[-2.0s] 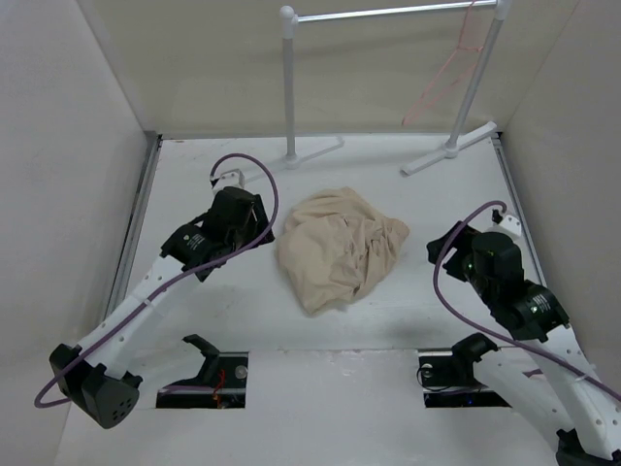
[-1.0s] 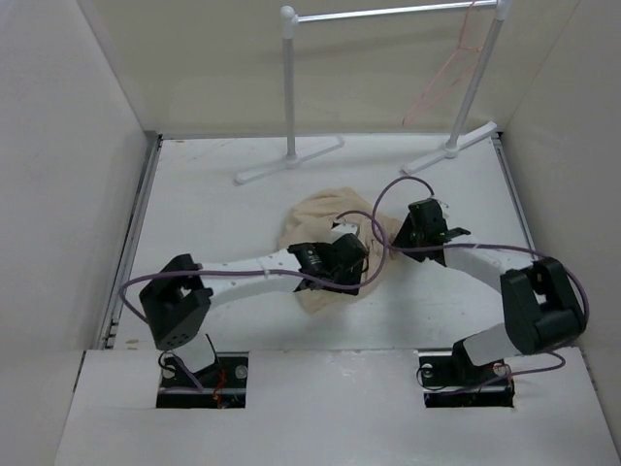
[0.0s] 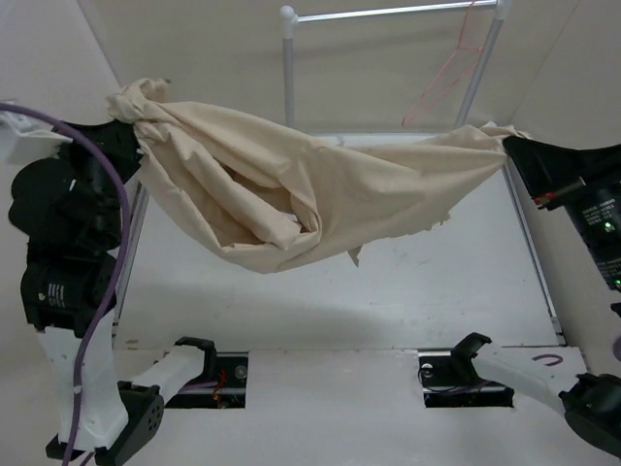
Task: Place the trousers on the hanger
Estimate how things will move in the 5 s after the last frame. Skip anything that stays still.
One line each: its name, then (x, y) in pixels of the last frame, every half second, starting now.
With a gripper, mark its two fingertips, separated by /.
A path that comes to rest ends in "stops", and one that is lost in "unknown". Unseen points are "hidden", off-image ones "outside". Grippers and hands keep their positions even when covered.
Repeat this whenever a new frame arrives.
beige trousers: (291, 184) (310, 258) (310, 257) (310, 257) (310, 252) (305, 223) (310, 213) (310, 227) (315, 243) stops
robot's left gripper: (128, 120)/(130, 117) (203, 213)/(220, 199) (285, 233)/(306, 230) (197, 278)/(213, 262) (200, 286)/(204, 280) (127, 130)/(128, 127) (135, 162)/(136, 159) (151, 114)/(153, 110) (237, 220)/(250, 213) (303, 270)/(320, 265) (267, 230)/(271, 229)
robot's right gripper: (507, 131)/(507, 131) (430, 204)/(435, 209) (411, 246)/(415, 248) (414, 283)/(429, 296) (415, 266)/(415, 266) (448, 155)/(448, 155) (457, 206)/(457, 206) (465, 213)/(465, 213) (452, 214)/(452, 214) (442, 220)/(442, 220) (442, 222)/(442, 222)

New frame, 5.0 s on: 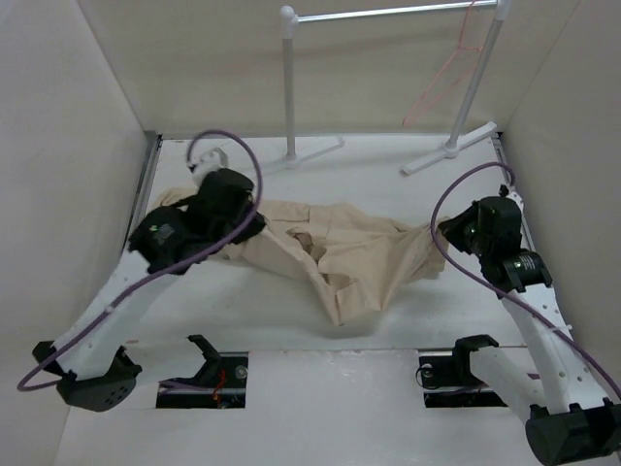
beige trousers: (313, 246) (299, 262) (296, 266) (296, 264) (296, 256) (279, 273) stops
robot's left gripper: (261, 222)/(264, 220) (195, 257)/(216, 247) (189, 272)/(207, 257) (205, 255)/(211, 250) (143, 231)/(144, 229) (117, 297)/(124, 280) (214, 224)/(228, 214) (311, 245)/(328, 242) (297, 262)/(313, 261) (268, 240)/(284, 236) (286, 255)/(304, 254)
robot's right gripper: (442, 223)/(442, 223) (446, 237)/(446, 237) (438, 247)/(438, 247) (427, 250)/(427, 250) (425, 246)/(425, 246) (442, 257)/(442, 257) (470, 220)/(477, 225) (424, 258)/(446, 272) (413, 303)/(413, 303) (387, 328)/(408, 339) (441, 270)/(445, 276)

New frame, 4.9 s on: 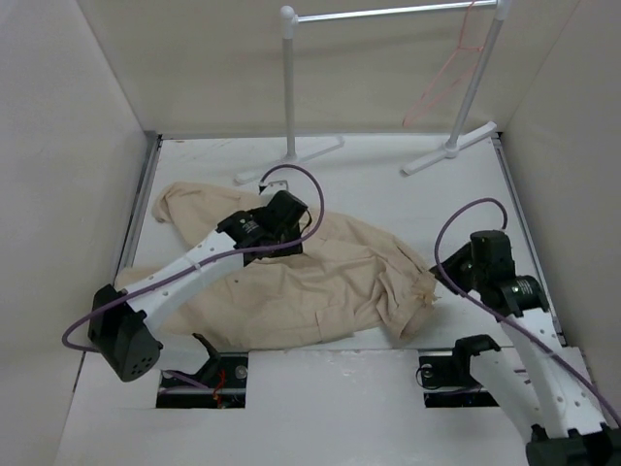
beige trousers: (281, 276) (281, 276) (282, 276) (290, 264) (293, 259) (293, 259) (293, 258) (288, 251) stops
robot's left gripper: (278, 248)/(295, 246) (297, 291)/(318, 293) (295, 321)/(299, 322) (289, 315)/(300, 316) (241, 222)/(256, 211) (176, 222)/(180, 212) (178, 206)/(179, 204) (161, 145)/(163, 143) (153, 148)/(161, 141) (137, 171)/(150, 157) (234, 236)/(250, 225)
robot's right gripper: (432, 270)/(436, 274) (435, 265)/(445, 276) (439, 253)/(439, 253) (465, 172)/(472, 184) (436, 216)/(436, 216) (412, 272)/(417, 276) (400, 270)/(413, 278) (400, 258)/(419, 271) (405, 243)/(425, 259) (435, 224)/(437, 226) (455, 196)/(468, 211)

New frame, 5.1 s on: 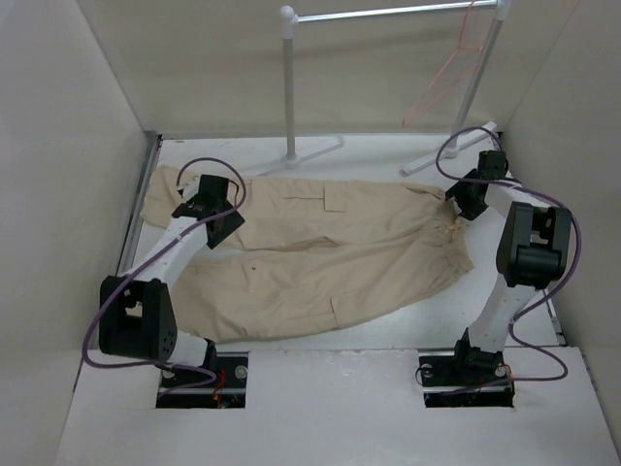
beige trousers: (288, 255) (302, 252) (320, 249) (324, 249) (324, 249) (323, 248) (319, 243) stops
robot's left gripper: (222, 238)/(237, 226) (208, 234)/(222, 220) (185, 225)/(195, 212) (182, 228)/(184, 226) (162, 234)/(171, 215) (172, 276)/(176, 269) (156, 238)/(164, 225) (147, 304)/(152, 285) (161, 324)/(162, 305) (153, 302)/(153, 299) (159, 264)/(159, 262)
robot's right gripper: (449, 200)/(461, 213) (465, 205)/(465, 205) (486, 188)/(494, 204) (449, 201)/(459, 216) (404, 236)/(416, 245) (381, 256)/(397, 264) (386, 255)/(405, 265) (391, 264)/(395, 266) (383, 274)/(396, 278) (402, 267)/(416, 276) (472, 278)/(480, 294)

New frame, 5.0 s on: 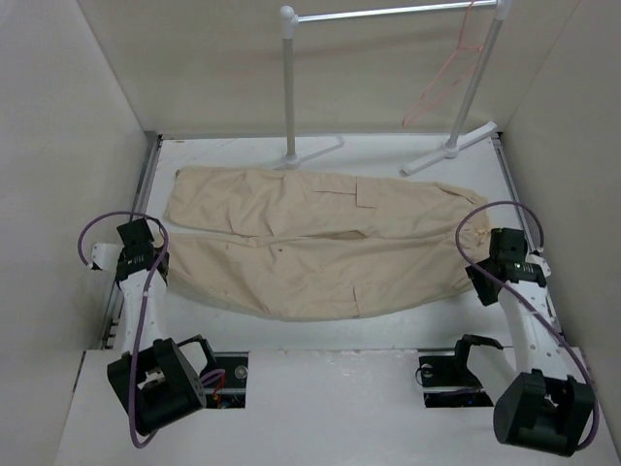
beige trousers: (321, 242) (322, 240) (324, 230) (325, 210) (324, 205) (324, 205) (324, 206) (323, 212) (319, 245) (316, 255) (316, 255)
robot's left gripper: (159, 264)/(159, 262) (167, 264)/(167, 261) (139, 230)/(139, 228) (144, 165)/(144, 163) (150, 156)/(159, 140) (176, 244)/(181, 224) (179, 230)/(181, 214) (172, 232)/(172, 230) (153, 265)/(153, 263) (143, 265)/(148, 247) (197, 236)/(203, 224)
robot's right gripper: (472, 279)/(480, 294) (479, 286)/(481, 289) (493, 244)/(493, 244) (487, 178)/(487, 178) (475, 152)/(483, 164) (458, 200)/(464, 211) (472, 217)/(479, 234) (474, 226)/(474, 226) (484, 248)/(484, 248) (501, 231)/(507, 252) (449, 222)/(450, 225)

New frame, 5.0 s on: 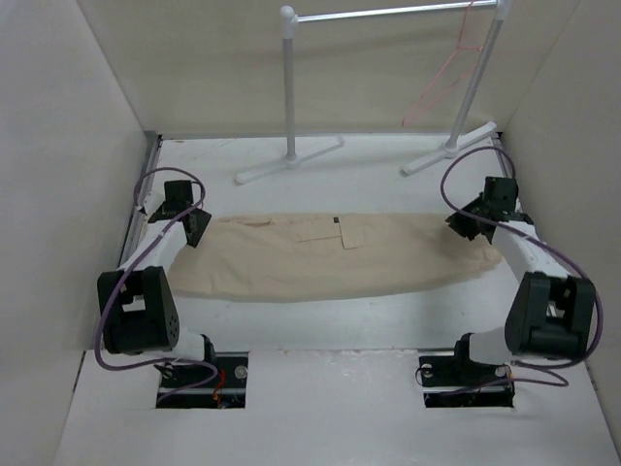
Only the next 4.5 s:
beige trousers: (316, 255) (315, 256) (312, 256) (314, 256) (332, 256) (382, 255) (346, 253) (325, 258) (320, 261) (315, 264)
robot's left gripper: (197, 235)/(203, 223) (173, 250)/(177, 234) (227, 209)/(236, 194) (263, 236)/(276, 224) (253, 236)/(265, 223) (251, 248)/(267, 237) (213, 263)/(227, 248) (193, 264)/(203, 245) (275, 240)/(291, 230) (243, 261)/(257, 249)
robot's right gripper: (449, 220)/(451, 223) (464, 219)/(469, 231) (497, 239)/(503, 263) (480, 259)/(485, 280) (505, 246)/(505, 247) (517, 174)/(518, 174) (342, 164)/(344, 165) (252, 238)/(272, 239) (378, 260)/(382, 261) (389, 308)/(396, 311)

